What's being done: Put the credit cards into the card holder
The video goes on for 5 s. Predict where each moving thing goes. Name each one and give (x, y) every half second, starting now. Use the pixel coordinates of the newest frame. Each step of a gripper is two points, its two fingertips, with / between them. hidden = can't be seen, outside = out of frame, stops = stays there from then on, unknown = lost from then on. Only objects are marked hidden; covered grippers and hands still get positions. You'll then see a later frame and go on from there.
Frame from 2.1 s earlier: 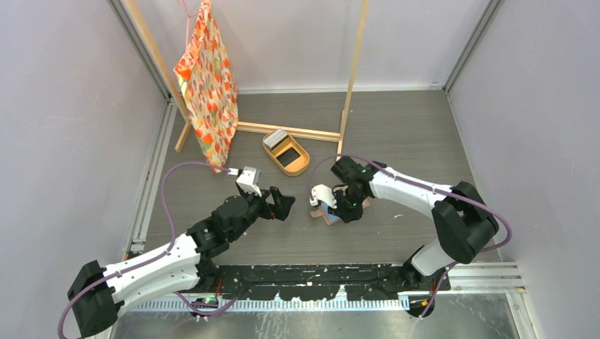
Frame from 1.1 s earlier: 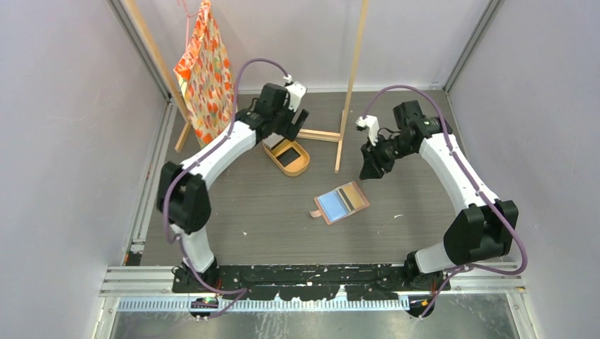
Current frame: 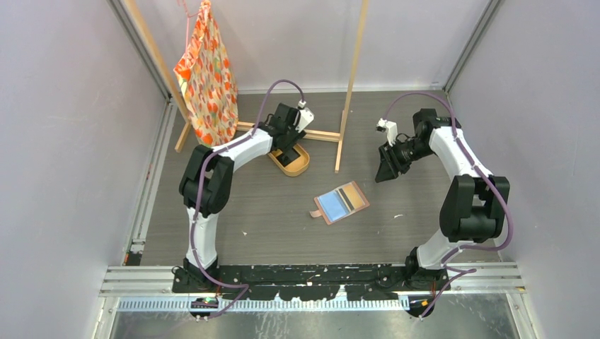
robot's left gripper: (275, 133)/(286, 144) (274, 130)/(284, 140) (272, 130)/(285, 143) (273, 132)/(283, 143) (272, 132)/(282, 142) (270, 128)/(282, 141) (269, 128)/(281, 141) (268, 131)/(282, 145) (268, 134)/(278, 143) (269, 132)/(277, 140) (273, 136)/(275, 138)

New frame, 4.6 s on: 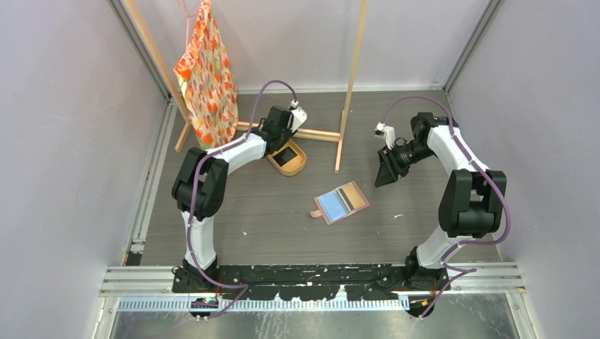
orange credit card with black stripe: hidden hidden hidden hidden (302, 145) (320, 163) (332, 166) (341, 167) (342, 169) (348, 180) (348, 186)
robot's left gripper: (269, 133)/(277, 140) (274, 137)/(276, 138) (276, 138)/(277, 139) (281, 133)/(281, 134) (300, 144)/(301, 145) (316, 163)/(316, 163) (333, 167)/(333, 167) (337, 166)/(337, 166) (337, 165)/(338, 165) (304, 164)/(320, 170) (305, 189)/(321, 195)
robot's right gripper: (376, 185)/(379, 181) (376, 185)/(379, 182) (376, 186)/(379, 183) (375, 187)/(379, 183) (366, 183)/(369, 179) (353, 177)/(355, 174) (348, 169)/(350, 169) (344, 168)/(345, 169) (344, 172)/(344, 172) (351, 182)/(351, 182) (351, 194)/(351, 194)

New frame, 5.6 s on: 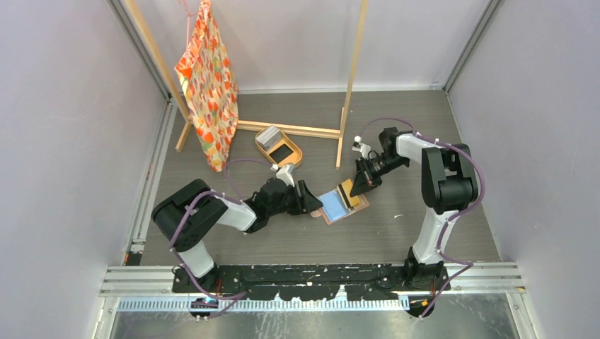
robot's left gripper: (312, 205)/(322, 203) (316, 204)/(323, 202) (317, 204)/(322, 203) (313, 200)/(319, 200) (323, 198)/(326, 198) stops

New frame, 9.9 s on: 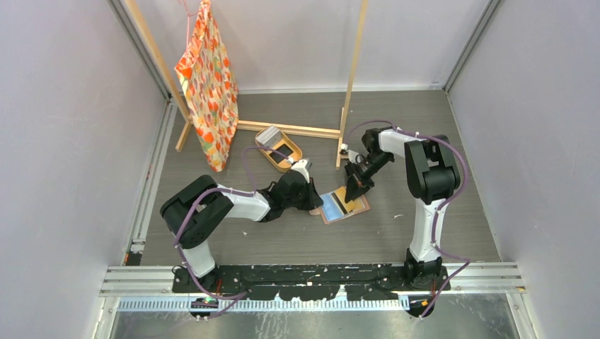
orange credit card with black stripe: (343, 200) (340, 201) (338, 202) (337, 202) (333, 205) (328, 205) (326, 206) stops
robot's left gripper: (322, 202)/(323, 202) (322, 202)/(323, 202) (320, 198)/(323, 198) (313, 201)/(317, 202) (313, 201)/(317, 202) (313, 202)/(318, 203) (312, 204)/(316, 205) (307, 208)/(310, 208) (308, 209)/(310, 208) (304, 205)/(308, 205) (309, 207)/(317, 206)
robot's right gripper: (346, 202)/(346, 202) (343, 204)/(343, 204) (341, 204)/(345, 203) (340, 205)/(346, 201) (336, 211)/(341, 207) (330, 211)/(336, 206) (326, 206)/(332, 202) (328, 197)/(329, 196) (327, 200)/(327, 200) (330, 198)/(331, 197) (350, 186)/(352, 184)

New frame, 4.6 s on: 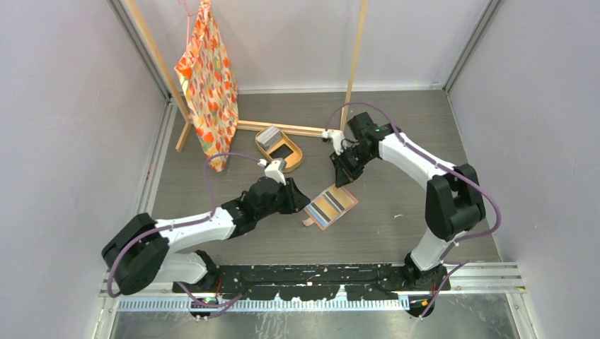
robot's left gripper: (303, 200)/(309, 200) (311, 212)/(320, 209) (311, 214)/(321, 210) (301, 207)/(312, 204) (299, 217)/(309, 213) (305, 216)/(314, 212) (304, 216)/(314, 212) (304, 217)/(314, 212) (304, 218)/(314, 213) (306, 217)/(316, 212) (309, 213)/(318, 208)
robot's right gripper: (337, 186)/(338, 186) (351, 187)/(353, 186) (346, 200)/(348, 199) (341, 205)/(343, 204) (337, 195)/(338, 194) (341, 203)/(343, 202) stops

